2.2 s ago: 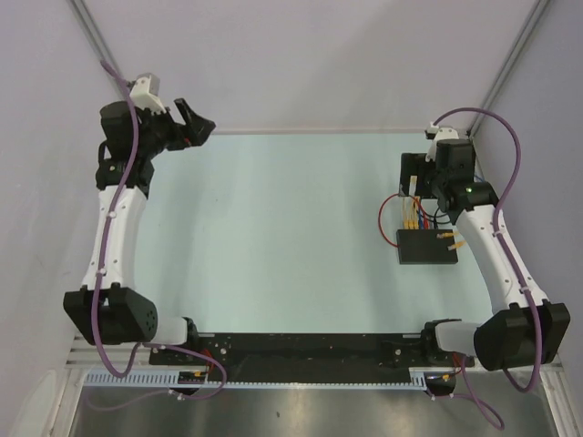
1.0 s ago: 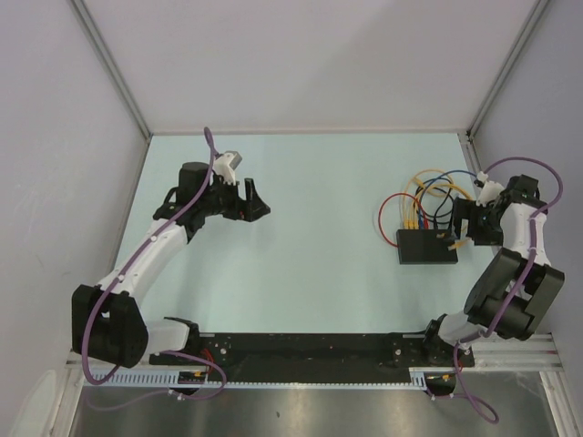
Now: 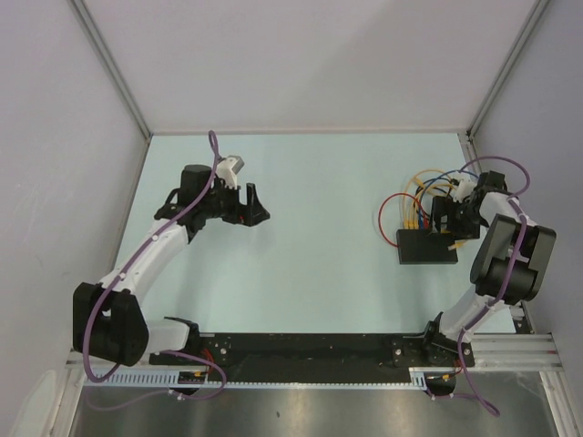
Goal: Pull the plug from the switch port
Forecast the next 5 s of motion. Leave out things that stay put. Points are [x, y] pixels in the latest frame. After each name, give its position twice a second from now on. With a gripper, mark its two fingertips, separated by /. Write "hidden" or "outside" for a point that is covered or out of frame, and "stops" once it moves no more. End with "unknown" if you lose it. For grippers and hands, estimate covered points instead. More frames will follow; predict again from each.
black network switch: [427, 247] [423, 246] [382, 237] [343, 227] [338, 226] [341, 227] [340, 228] [339, 236] [335, 258] [339, 264] [349, 264]
yellow network cable: [435, 195] [426, 193] [397, 191] [385, 192] [386, 196] [386, 199] [386, 200] [385, 206] [377, 227] [384, 229] [401, 224]
yellow network cable: [443, 208] [436, 207] [407, 210] [391, 229] [391, 235] [393, 233] [392, 234] [388, 243] [377, 275] [385, 277] [401, 269]
yellow network cable: [438, 206] [433, 204] [404, 207] [392, 223] [391, 224] [393, 222] [392, 224] [389, 232] [380, 259] [385, 262] [398, 256]
red network cable: [400, 217] [395, 218] [373, 214] [365, 211] [364, 213] [363, 211] [362, 211] [360, 214] [358, 228] [360, 230] [364, 227]
blue network cable: [450, 186] [443, 188] [428, 193] [428, 202] [426, 204] [428, 202] [428, 203] [428, 209] [426, 231] [427, 229] [430, 218]
black network cable: [437, 203] [429, 201] [401, 202] [388, 208] [388, 209] [391, 208] [391, 209] [388, 215] [383, 235] [387, 239] [396, 236]
robot's left gripper: [247, 210]/[268, 215] [247, 214]/[269, 218] [243, 214]/[264, 220] [235, 216]/[258, 222] [241, 219]/[263, 222] [259, 218]/[279, 218] [284, 218]/[303, 216] [300, 233]/[319, 231] [293, 241]/[312, 239] [294, 242]/[312, 242] [291, 232]/[308, 236]
robot's right gripper: [427, 233]/[452, 237] [418, 228]/[442, 228] [387, 233]/[407, 225] [349, 249]/[365, 236] [352, 232]/[370, 217] [383, 205]/[403, 194] [379, 199]/[401, 189] [371, 215]/[393, 209] [359, 246]/[382, 240] [358, 246]/[382, 241] [393, 223]/[418, 219]

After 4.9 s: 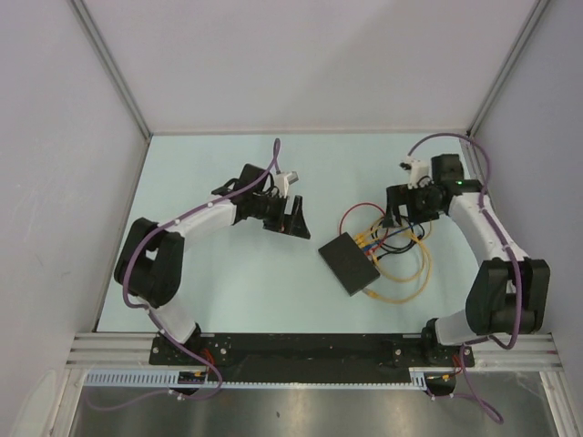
robot's left gripper: [291, 232]/[309, 236] [287, 234]/[305, 240] [275, 230]/[293, 241] [271, 227]/[289, 240] [269, 227]/[287, 240] [269, 228]/[287, 242] [267, 234]/[285, 248] [270, 242]/[288, 253] [281, 251]/[297, 257] [280, 257]/[297, 264] [277, 258]/[295, 266]
robot's right gripper: [384, 225]/[409, 220] [436, 215]/[462, 223] [459, 221]/[487, 215] [459, 225]/[484, 212] [481, 211]/[484, 209] [483, 219]/[484, 219] [450, 216]/[458, 209] [424, 243]/[438, 229] [386, 259]/[399, 251] [390, 242]/[401, 246] [401, 238]/[406, 243]

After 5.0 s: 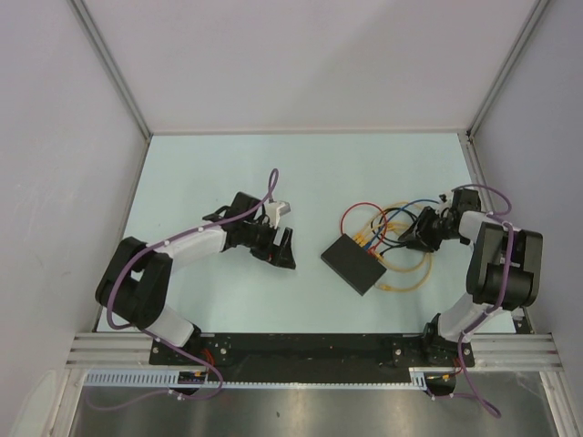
black network switch: [353, 265] [340, 271] [309, 292] [317, 275] [315, 275] [315, 275] [315, 275] [315, 275] [314, 269] [312, 260] [312, 259]
yellow network cable: [401, 221] [389, 227] [367, 244] [372, 239] [376, 248] [378, 249] stops
yellow network cable: [403, 259] [396, 264] [373, 287] [379, 288] [376, 290] [376, 290] [376, 290] [376, 290] [374, 289] stops
yellow network cable: [400, 248] [388, 258] [367, 281] [375, 281] [372, 282] [372, 282] [372, 282] [372, 282] [370, 281] stops
red network cable: [363, 225] [358, 232] [337, 254] [346, 244] [350, 246] [352, 247] [352, 247] [352, 247] [353, 245] stops
blue network cable: [428, 214] [421, 222] [400, 246] [407, 252] [408, 254] [411, 256] [410, 255] [409, 253] [408, 256] [407, 260] [407, 260]
black network cable: [395, 230] [387, 236] [362, 252] [365, 250] [366, 253] stops
robot's left gripper: [277, 258]/[295, 266] [276, 260]/[294, 267] [280, 277]/[297, 277] [297, 251]/[313, 249] [288, 239]/[304, 240] [274, 241]/[292, 247] [275, 259]/[286, 265] [300, 298]/[300, 298] [307, 306]/[307, 307] [295, 278]/[295, 286] [285, 210]/[301, 222]
robot's right gripper: [400, 238]/[407, 244] [392, 254]/[392, 254] [361, 273]/[361, 273] [355, 261]/[367, 278] [375, 255]/[391, 278] [385, 231]/[397, 239] [349, 227]/[355, 221] [359, 228]/[365, 226] [353, 226]/[359, 225] [352, 229]/[357, 226] [348, 217]/[354, 212]

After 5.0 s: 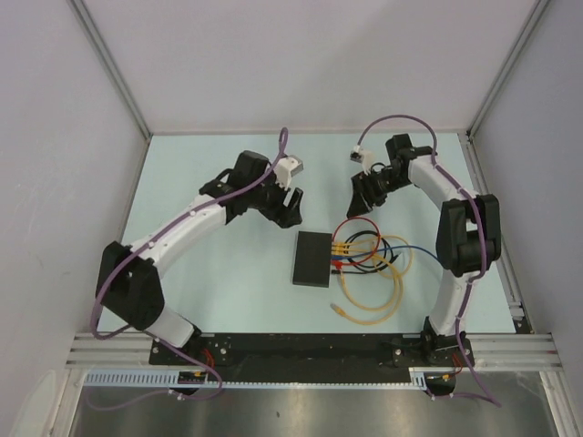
robot's left gripper: [285, 208]/[301, 221] [286, 237]/[300, 242] [291, 240]/[302, 244] [294, 240]/[304, 244] [294, 240]/[304, 244] [294, 239]/[305, 244] [296, 239]/[307, 244] [298, 240]/[307, 244] [302, 237]/[303, 238] [306, 235]/[306, 235] [308, 234]/[308, 234]
robot's right gripper: [348, 217]/[355, 211] [340, 230]/[345, 226] [338, 233]/[342, 229] [335, 241]/[338, 237] [333, 244]/[335, 242] [333, 246]/[335, 244] [335, 245]/[335, 245] [335, 245]/[336, 245] [337, 248]/[338, 248] [341, 247]/[342, 247] [344, 245]/[344, 245]

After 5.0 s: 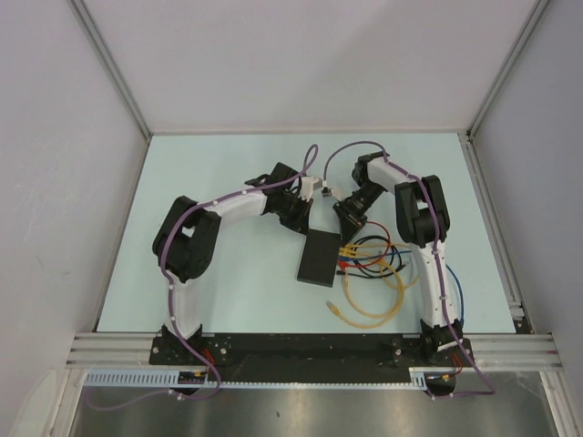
yellow network cable: [388, 257] [384, 253] [383, 252] [384, 253] [388, 254] [391, 255] [394, 251] [403, 239] [412, 228] [415, 218] [412, 227]
red network cable: [366, 244] [357, 240] stops
robot's left gripper: [308, 234]/[308, 234] [309, 241]/[309, 241] [327, 260]/[327, 260] [328, 253]/[328, 253] [328, 252]/[328, 252] [324, 251]/[324, 251] stops
robot's right gripper: [344, 245]/[344, 245] [336, 244]/[337, 244] [333, 242]/[334, 241] [341, 237]/[341, 237] [337, 217]/[342, 205] [393, 212]/[403, 203] [401, 241]/[410, 236] [399, 245]/[405, 244] [418, 221]/[418, 221] [436, 186]/[436, 186] [424, 198]/[436, 193]

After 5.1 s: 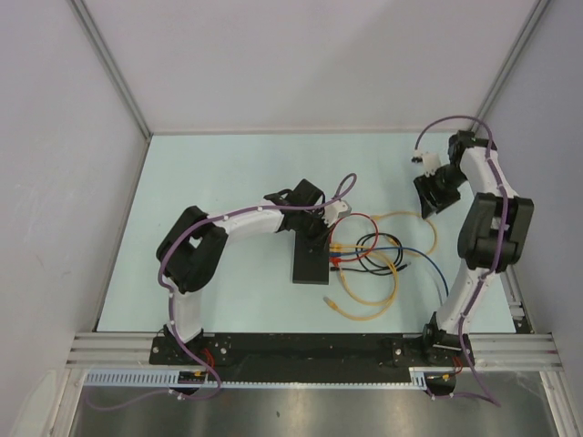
yellow network cable: [411, 231] [411, 231] [411, 231] [418, 234] [421, 230] [416, 210] [419, 189] [433, 209] stops
black network cable: [377, 257] [377, 257] [377, 257] [382, 257] [390, 254] [392, 249] [387, 251] stops
robot's left gripper: [323, 251]/[323, 251] [323, 252]/[323, 252] [323, 252]/[323, 252] [323, 252]/[323, 252] [323, 252]/[323, 252] [324, 252]/[324, 252] [324, 252]/[324, 252] [324, 252]/[324, 252] [319, 253]/[319, 253] [303, 242]/[304, 244] [306, 259]/[306, 259]
robot's right gripper: [423, 218]/[434, 213] [415, 243]/[421, 237] [405, 253]/[410, 245] [413, 257]/[413, 257] [439, 256]/[439, 256] [447, 248]/[447, 248] [438, 216]/[438, 216] [427, 229]/[431, 222] [399, 173]/[421, 161] [343, 232]/[348, 226] [337, 242]/[341, 239]

